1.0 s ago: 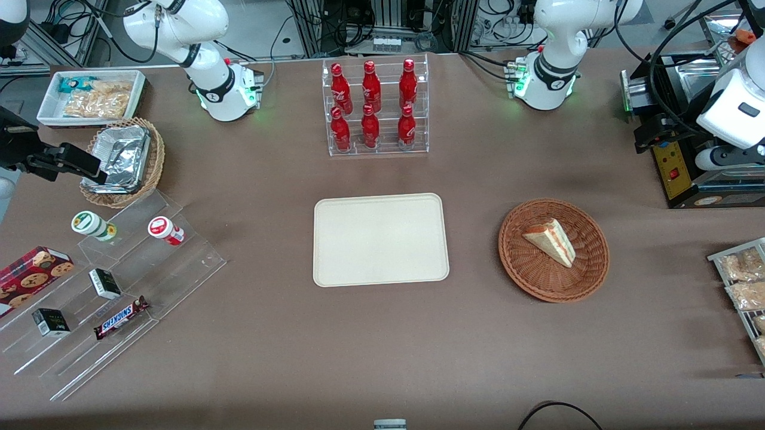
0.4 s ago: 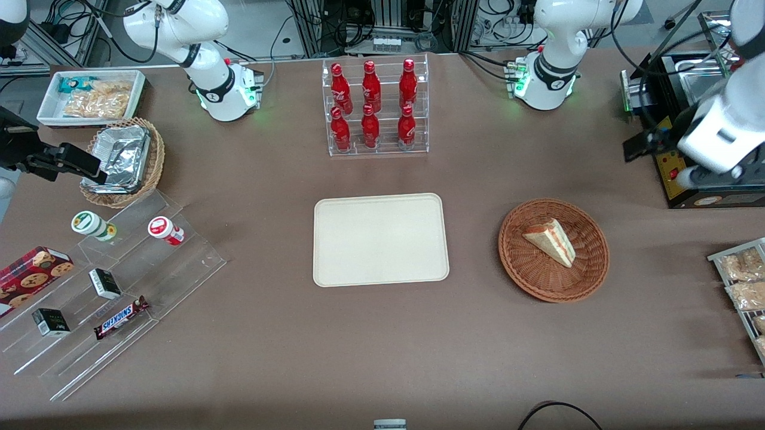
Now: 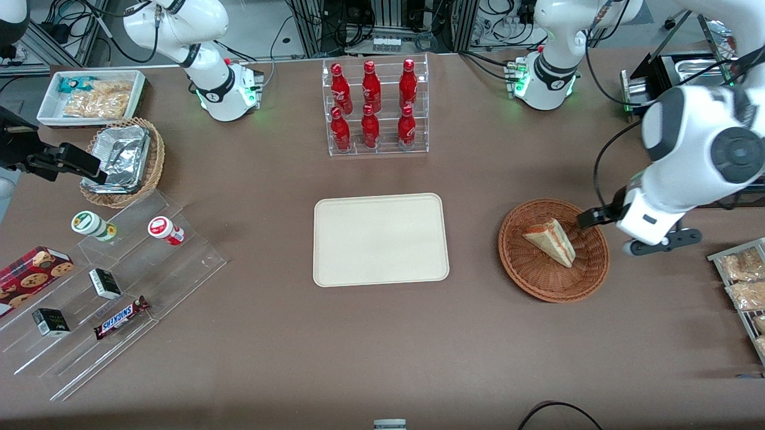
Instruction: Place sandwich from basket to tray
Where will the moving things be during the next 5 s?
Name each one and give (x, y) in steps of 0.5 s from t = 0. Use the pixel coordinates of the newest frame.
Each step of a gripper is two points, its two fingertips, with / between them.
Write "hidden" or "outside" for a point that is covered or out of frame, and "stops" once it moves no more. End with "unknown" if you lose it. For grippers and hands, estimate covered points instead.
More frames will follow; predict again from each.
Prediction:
wrapped triangular sandwich: (551, 241) (551, 241) (551, 241) (551, 241) (555, 237) (552, 225) (490, 231) (422, 237) (383, 238) (380, 231) (381, 229)
gripper: (582, 225)/(620, 216) (552, 247)/(575, 226) (545, 247)/(564, 224) (540, 250)/(556, 231) (547, 243)/(550, 240) (572, 226)/(573, 225) (514, 219)/(516, 219) (406, 227)/(407, 226) (372, 229)/(374, 229) (370, 220)/(371, 220) (367, 224)/(378, 224)

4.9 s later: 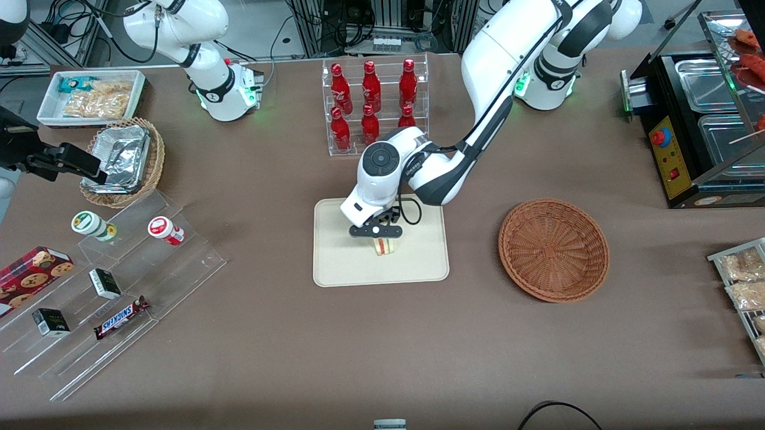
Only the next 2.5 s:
gripper: (371, 223)/(375, 223) (357, 225)/(384, 225) (350, 227)/(383, 225) (427, 228)/(464, 215) (525, 198)/(565, 181) (596, 161)/(642, 148)

